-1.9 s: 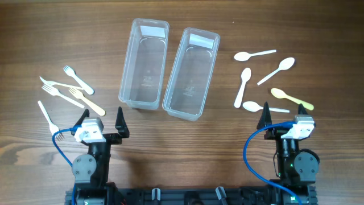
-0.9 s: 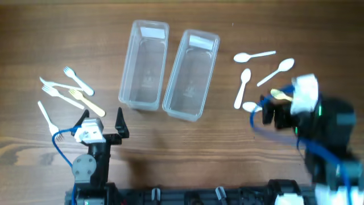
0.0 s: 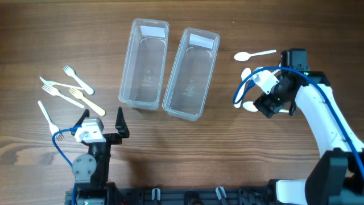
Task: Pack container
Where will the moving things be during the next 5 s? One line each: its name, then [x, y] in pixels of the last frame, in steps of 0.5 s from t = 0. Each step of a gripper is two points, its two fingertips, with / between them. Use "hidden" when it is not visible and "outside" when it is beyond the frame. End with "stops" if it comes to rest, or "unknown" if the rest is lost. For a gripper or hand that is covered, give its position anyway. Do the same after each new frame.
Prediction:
thin white plastic spoon: [262, 108] [262, 108] [259, 101] [253, 94] [224, 77] [189, 70] [190, 78] [191, 87] stops
thick white plastic spoon: [243, 87] [243, 87] [243, 87] [243, 87] [243, 87] [243, 87] [243, 87] [243, 87] [243, 87] [243, 87] [250, 76]
robot's right gripper: [258, 108]/[274, 90] [253, 115]/[262, 101] [257, 101]/[258, 100] [255, 108]/[256, 108] [211, 76]/[212, 76] [190, 61]/[191, 61] [181, 59]/[205, 63] [238, 66]/[263, 71] [246, 73]/[264, 79] [238, 86]/[254, 90] [249, 89]/[250, 89]

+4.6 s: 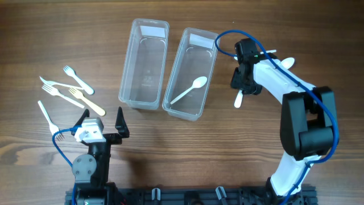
thick white plastic spoon: [243, 87] [252, 74] [218, 74] [184, 78] [184, 78] [184, 78] [184, 78] [184, 78] [184, 78] [184, 78] [182, 74]
yellow plastic spoon: hidden hidden hidden [291, 99] hidden [291, 99] [291, 99] [287, 97] [278, 85] [204, 67] [192, 89]
robot's right gripper: [240, 86]/[250, 89] [254, 79]/[255, 79] [202, 68]/[203, 68] [207, 69]/[229, 70] [279, 83]/[316, 74] [288, 84]/[319, 74] [277, 99]/[296, 91] [284, 94]/[285, 93] [279, 89]/[279, 89] [195, 57]/[195, 57] [179, 67]/[189, 68]

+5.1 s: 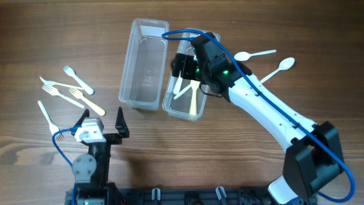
thin white plastic spoon: [279, 69] [279, 69] [279, 69] [279, 69] [279, 69] [279, 76] [280, 55] [234, 69] [185, 85] stops
robot's right gripper: [171, 64]/[196, 68] [243, 57]/[270, 70] [267, 54]/[284, 78] [272, 60]/[286, 81] [269, 74]/[275, 81] [269, 84]/[270, 84] [275, 63]/[275, 63] [187, 79]/[187, 79] [186, 64]/[213, 65] [251, 24]/[285, 23] [246, 41]/[272, 40]

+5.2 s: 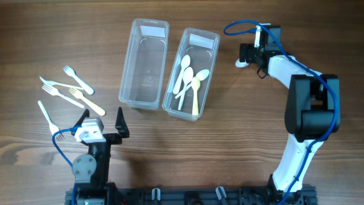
thin white plastic spoon: [253, 59] [255, 62] [258, 66] [243, 69] [202, 74] [190, 83] [189, 92] stops
robot's left gripper: [88, 110]/[119, 108] [88, 110]/[119, 108] [88, 110]/[119, 108] [88, 110]/[119, 108] [88, 110]/[119, 108] [88, 110]/[119, 108] [88, 110]/[119, 108] [88, 110]/[119, 108] [88, 109]/[119, 108] [42, 103]/[83, 97] [57, 98]/[81, 79]
robot's right gripper: [244, 50]/[269, 49] [244, 64]/[268, 67] [253, 71]/[262, 72] [257, 74]/[258, 74] [204, 67]/[204, 67] [190, 73]/[190, 73] [190, 64]/[209, 69] [288, 52]/[320, 62] stops

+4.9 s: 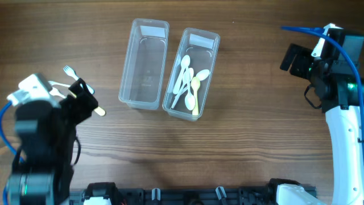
yellow plastic fork: [87, 101] [87, 101] [87, 101] [89, 103] [101, 95] [126, 69] [142, 75] stops
white plastic fork: [60, 95] hidden hidden [60, 95] hidden [57, 102] [57, 102] hidden hidden [57, 102] [57, 102]
robot's left gripper: [51, 95]/[82, 79] [78, 105]/[92, 85] [82, 103]/[91, 91] [88, 102]/[92, 98] [89, 106]/[89, 106] [123, 68]/[123, 68] [109, 62]/[133, 63] [44, 109]/[63, 86] [49, 106]/[69, 90] [51, 103]/[71, 91] [61, 103]/[65, 100]

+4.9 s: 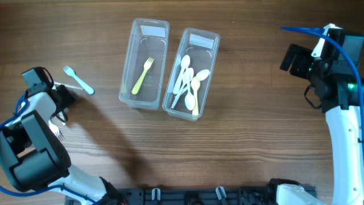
white plastic fork: [57, 102] [59, 102] [122, 49] [137, 58] [143, 61] stops
white plastic fork: [59, 84] [59, 84] [59, 84] [59, 84] [59, 84] [59, 84] [59, 84] hidden hidden [66, 64] [108, 73]
robot's left gripper: [56, 105]/[69, 97] [61, 101]/[61, 101] [121, 48]/[122, 48] [123, 41]/[150, 49] [57, 90]/[68, 61] [58, 103]/[58, 88] [60, 94]/[62, 81] [59, 89]/[60, 82] [59, 90]/[59, 90] [123, 62]/[124, 62] [114, 63]/[140, 67]

